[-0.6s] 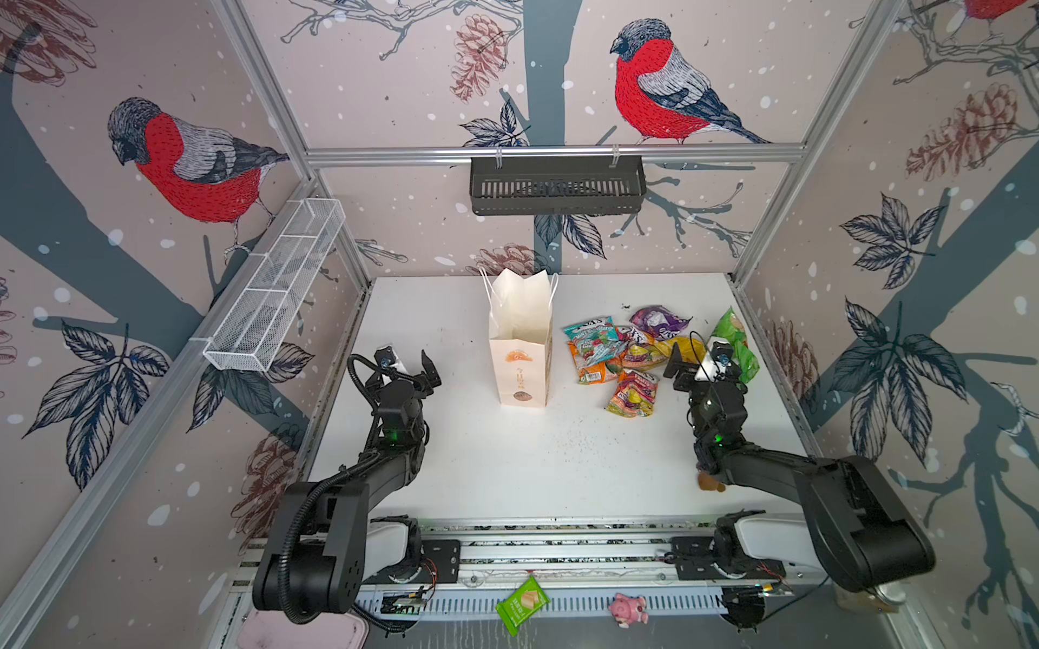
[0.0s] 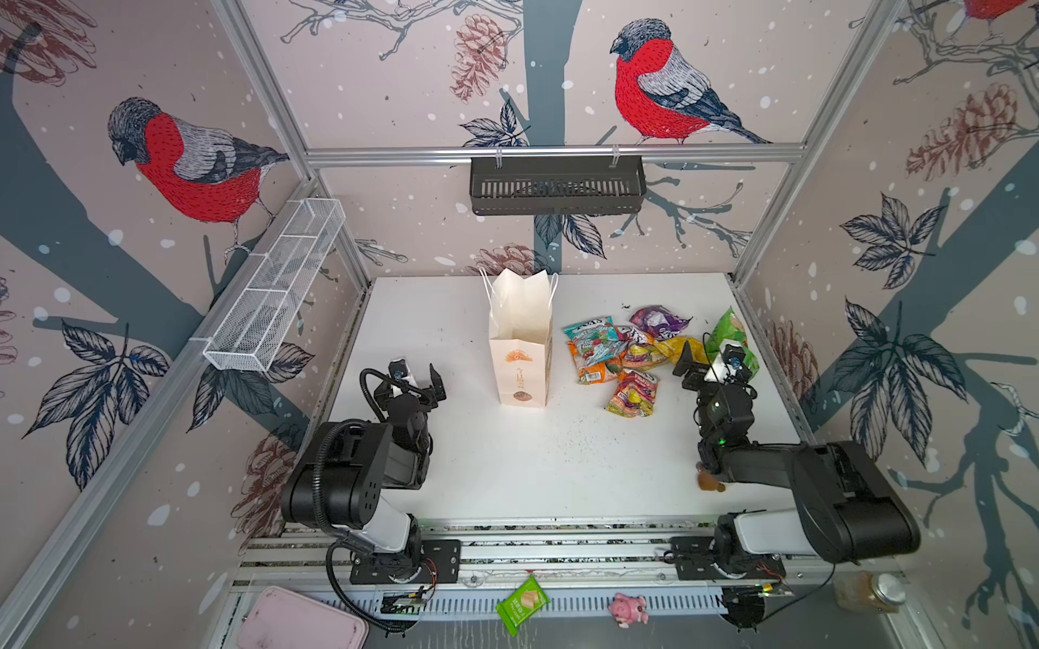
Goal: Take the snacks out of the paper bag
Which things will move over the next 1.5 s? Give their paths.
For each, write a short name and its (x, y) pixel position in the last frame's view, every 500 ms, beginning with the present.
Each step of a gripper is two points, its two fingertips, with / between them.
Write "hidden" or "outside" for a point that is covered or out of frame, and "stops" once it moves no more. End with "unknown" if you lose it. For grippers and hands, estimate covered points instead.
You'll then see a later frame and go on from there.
robot's right gripper: (689, 342)/(730, 351) (707, 358)/(748, 371) (701, 359)/(741, 371) (692, 356)/(732, 364)

